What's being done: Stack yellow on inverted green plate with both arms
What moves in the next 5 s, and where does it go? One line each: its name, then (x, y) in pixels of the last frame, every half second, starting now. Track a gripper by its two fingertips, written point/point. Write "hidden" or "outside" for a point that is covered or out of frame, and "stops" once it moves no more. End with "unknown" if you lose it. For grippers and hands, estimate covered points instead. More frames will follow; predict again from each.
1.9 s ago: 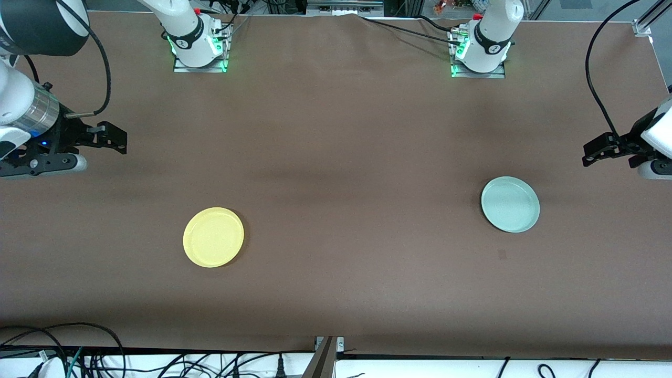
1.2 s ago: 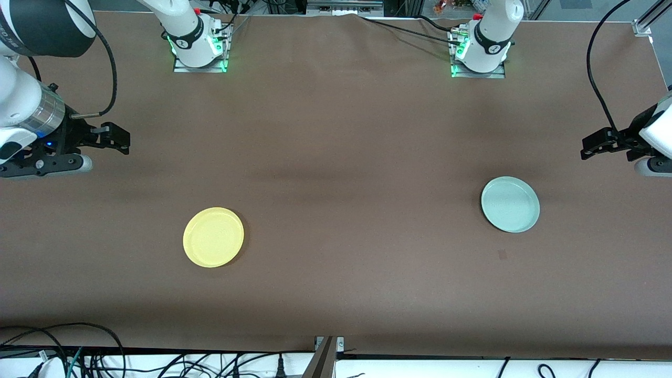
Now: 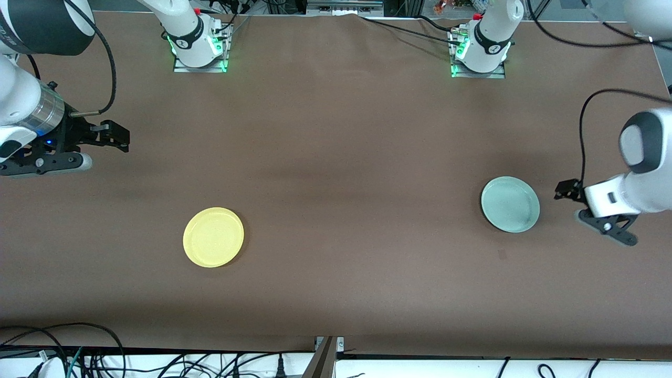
green plate: (510, 204) (510, 204) (510, 204) (508, 204) (515, 205) (522, 206) (518, 203) (473, 189) (443, 184) (422, 179) (412, 176)
robot's left gripper: (558, 196)/(590, 213) (534, 214)/(558, 233) (524, 211)/(544, 229) (528, 220)/(532, 224) (549, 234)/(550, 234) (566, 240)/(567, 241) (532, 223)/(532, 224) (475, 196)/(476, 196) (444, 185)/(445, 185) (423, 174)/(424, 174) (370, 165)/(387, 170)
robot's right gripper: (82, 153)/(125, 149) (81, 153)/(125, 149) (84, 153)/(127, 148) (84, 153)/(127, 148) (84, 153)/(127, 148) (84, 153)/(127, 148) (85, 152)/(128, 148) (84, 152)/(127, 148) (88, 154)/(130, 149) (105, 170)/(145, 165) (141, 205)/(175, 200)

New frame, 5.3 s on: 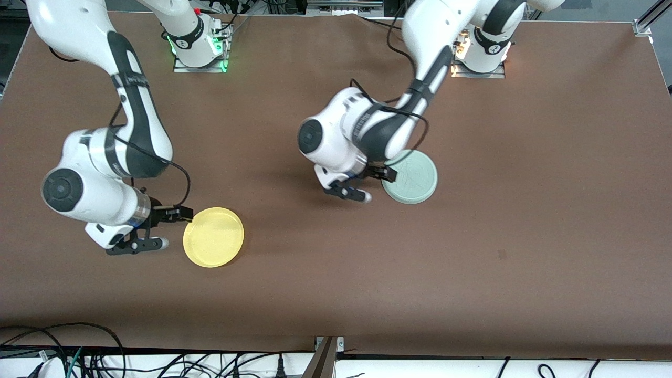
yellow plate: (213, 237) (213, 237) (213, 237) (229, 228) (247, 219) (290, 203) (360, 178) (395, 161) (402, 165) (407, 169) (407, 170)
robot's left gripper: (365, 173)/(392, 178) (446, 200)/(485, 199) (546, 190)/(591, 196) (578, 152)/(623, 155) (572, 150)/(617, 153) (572, 150)/(618, 154) (571, 150)/(616, 154) stops
robot's right gripper: (158, 222)/(189, 219) (169, 237)/(198, 235) (172, 241)/(196, 239) (187, 241)/(193, 240) (202, 230)/(202, 230) (255, 201)/(256, 201) (339, 170)/(340, 170) (368, 152)/(369, 152) (372, 159)/(373, 159) (382, 159)/(382, 159) (380, 161)/(385, 162)

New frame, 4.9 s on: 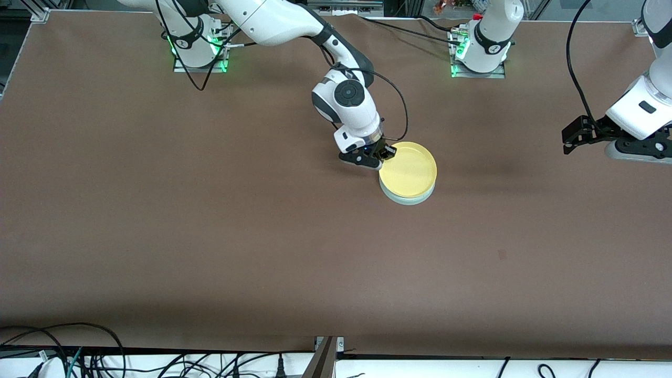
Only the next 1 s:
robot's right gripper: (381, 160)/(382, 161) (373, 166)/(394, 171) (319, 177)/(350, 185)

